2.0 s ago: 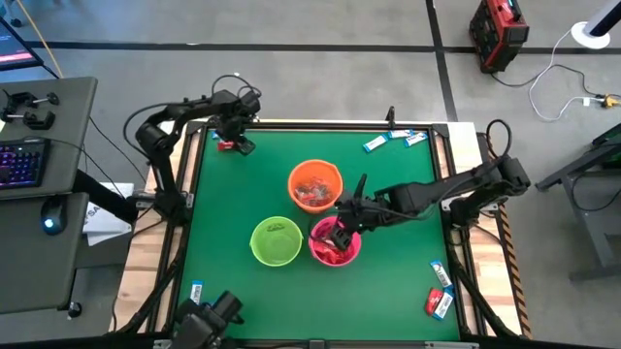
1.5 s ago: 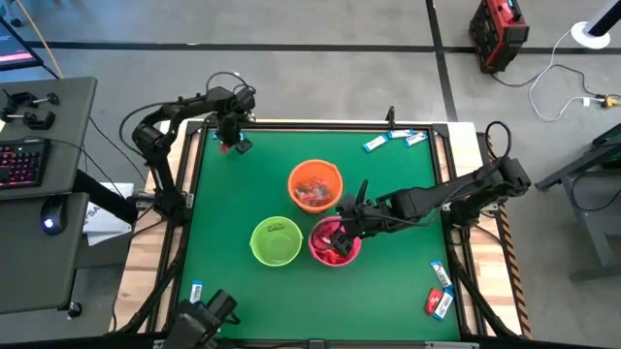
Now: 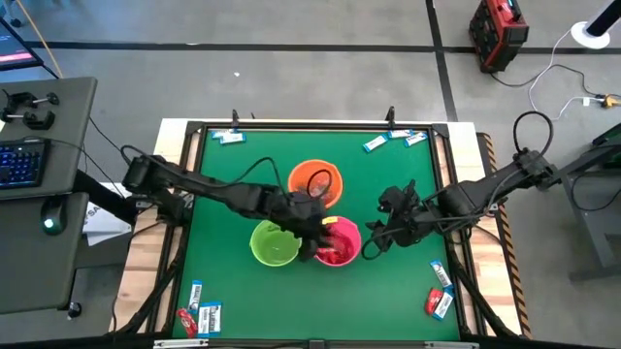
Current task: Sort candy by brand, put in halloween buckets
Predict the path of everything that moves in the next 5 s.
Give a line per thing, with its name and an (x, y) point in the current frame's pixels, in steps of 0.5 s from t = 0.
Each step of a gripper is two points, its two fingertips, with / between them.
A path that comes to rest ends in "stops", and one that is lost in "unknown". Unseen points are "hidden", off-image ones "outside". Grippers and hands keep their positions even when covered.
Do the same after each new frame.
red candy packet: (434, 301) (434, 301) (434, 301) (434, 301) (431, 300) (416, 295) (367, 269) (328, 249) stops
robot's left gripper: (331, 237)/(332, 247) (290, 213)/(291, 228) (273, 208)/(274, 220) (273, 205)/(275, 217) (274, 201)/(277, 212) (271, 187)/(274, 196) (270, 211)/(269, 221) (264, 230)/(262, 239) (193, 285)/(198, 298) (184, 302)/(184, 317) (180, 307)/(178, 322)
robot's right gripper: (367, 224)/(378, 209) (391, 275)/(408, 270) (422, 298)/(442, 297) (427, 300)/(445, 297) (431, 297)/(435, 296) (403, 284)/(404, 284) (348, 236)/(349, 235) (337, 236)/(346, 219) (341, 229)/(350, 211) stops

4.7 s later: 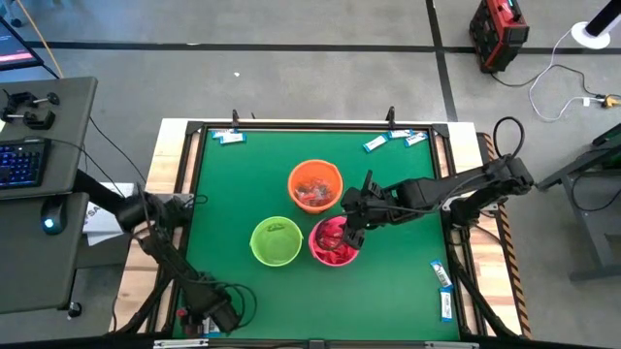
red candy packet: (187, 322) hidden (211, 305) (254, 282) (326, 242) (328, 247) (329, 251) stops
robot's left gripper: (182, 303)/(181, 318) (181, 311)/(179, 319) (181, 312)/(181, 312) (253, 272)/(253, 272) (322, 242)/(322, 243) (317, 232)/(318, 244) (278, 177)/(281, 190) (280, 161)/(284, 167) (276, 134)/(281, 137) (271, 129)/(274, 133) (268, 127)/(271, 131)
robot's right gripper: (341, 225)/(349, 207) (340, 225)/(349, 207) (340, 225)/(349, 207) (337, 225)/(345, 207) (335, 207)/(345, 189) (336, 201)/(348, 185) (377, 179)/(396, 173) (372, 167)/(388, 172) (374, 138)/(385, 147) (369, 140)/(380, 148) (373, 146)/(380, 151)

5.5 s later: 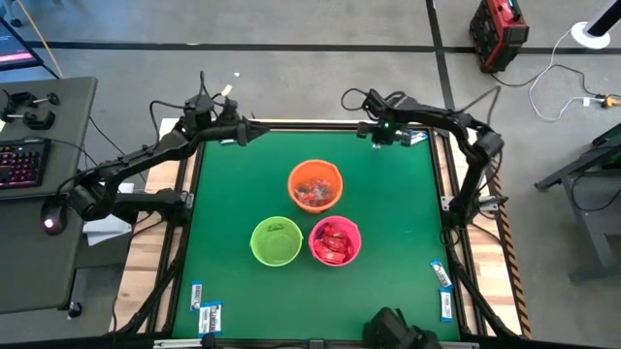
blue and white candy bar: (380, 140) (336, 152) (292, 212) (282, 244) stops
blue and white candy bar: (204, 320) (204, 320) (204, 320) (204, 320) (204, 320) (204, 320) (204, 320) hidden hidden (242, 278) (273, 242)
blue and white candy bar: (214, 318) (214, 318) (214, 318) (214, 318) (214, 318) (214, 318) (214, 318) hidden hidden (225, 297) (222, 297)
robot's left gripper: (267, 125)/(270, 129) (268, 122)/(270, 125) (277, 133)/(277, 134) (279, 153)/(276, 158) (283, 190)/(283, 199) (231, 247)/(233, 262) (214, 314)/(204, 330) (223, 307)/(211, 317) (223, 307)/(222, 308) (236, 268)/(235, 269) (277, 234)/(276, 241)
robot's right gripper: (377, 144)/(378, 144) (334, 154)/(334, 154) (289, 215)/(289, 215) (286, 236)/(290, 227) (325, 215)/(330, 201) (365, 189)/(372, 176) (357, 200)/(363, 186) (351, 213)/(357, 200) (351, 214)/(357, 200) (352, 218)/(357, 204) (363, 218)/(369, 205)

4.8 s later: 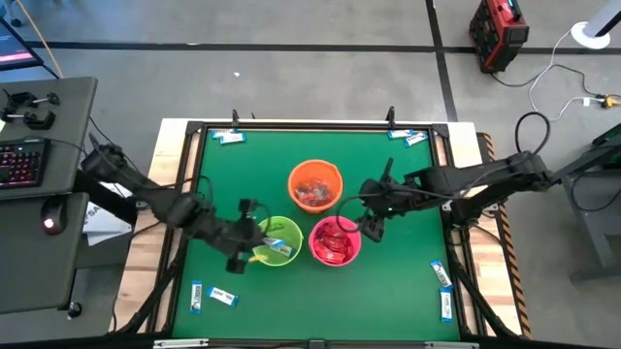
blue and white candy bar: (441, 274) (441, 274) (441, 274) (441, 275) (441, 277) hidden (290, 239) (285, 241) stops
robot's left gripper: (268, 240)/(267, 243) (272, 236)/(270, 250) (268, 193)/(271, 209) (272, 189)/(276, 204) (272, 189)/(276, 205) (236, 142)/(243, 156) (241, 146)/(248, 160) (241, 154)/(246, 169) (238, 221)/(238, 236) (223, 300)/(215, 316) (224, 296)/(217, 311)
robot's right gripper: (357, 219)/(363, 206) (371, 218)/(379, 206) (422, 280)/(435, 273) (436, 274)/(449, 267) (433, 277)/(438, 274) (407, 269)/(407, 268) (310, 235)/(310, 235) (280, 244)/(283, 235) (316, 225)/(319, 206) (361, 208)/(369, 192) (367, 214)/(376, 199)

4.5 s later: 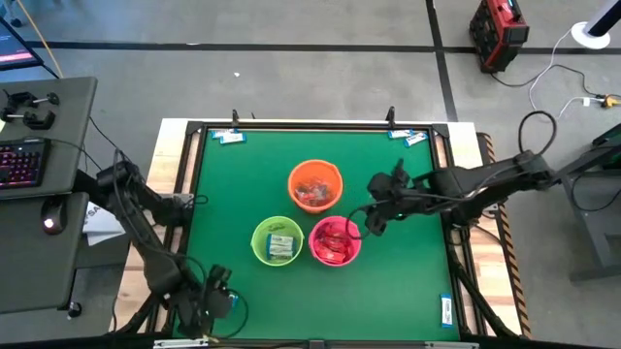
blue and white candy bar: (222, 297) (221, 295) (221, 294) (224, 281) (278, 238) stops
blue and white candy bar: (446, 310) (446, 310) (446, 310) (446, 310) (446, 310) (446, 310) (446, 310) (446, 310) (448, 311) (441, 312) (380, 285)
robot's left gripper: (223, 300)/(215, 316) (224, 296)/(217, 311) (225, 289)/(222, 299) (227, 286)/(227, 286) (281, 239)/(281, 242) (272, 226)/(272, 240) (250, 174)/(256, 187) (256, 179)/(262, 192) (259, 181)/(265, 194) (254, 174)/(260, 188) (224, 144)/(232, 156)
robot's right gripper: (361, 208)/(369, 192) (367, 214)/(376, 199) (366, 213)/(375, 199) (365, 213)/(374, 199) (361, 211)/(371, 196) (366, 216)/(376, 203) (414, 288)/(429, 281) (434, 305)/(449, 296) (439, 309)/(450, 298) (442, 306)/(443, 305) (379, 276)/(379, 276)

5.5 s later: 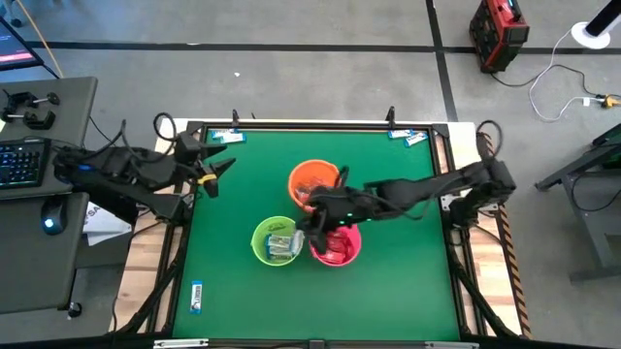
blue and white candy bar: (297, 242) (280, 247) stops
blue and white candy bar: (196, 297) (196, 297) (196, 297) (196, 297) hidden hidden hidden hidden (230, 280) (269, 240) (277, 247)
robot's left gripper: (227, 146)/(235, 157) (234, 152)/(242, 163) (251, 206)/(253, 220) (203, 262)/(206, 277) (195, 278)/(194, 293) (197, 285)/(186, 296) (199, 281)/(188, 290) (207, 284)/(203, 287) (215, 278)/(215, 278) (262, 235)/(262, 235) (279, 224)/(279, 237)
robot's right gripper: (298, 227)/(298, 227) (283, 228)/(285, 223) (306, 215)/(312, 198) (340, 201)/(349, 185) (339, 201)/(348, 185) (339, 201)/(348, 185) (338, 200)/(348, 185) (336, 199)/(347, 185) (337, 199)/(347, 184) (340, 198)/(350, 183) (362, 198)/(370, 181)

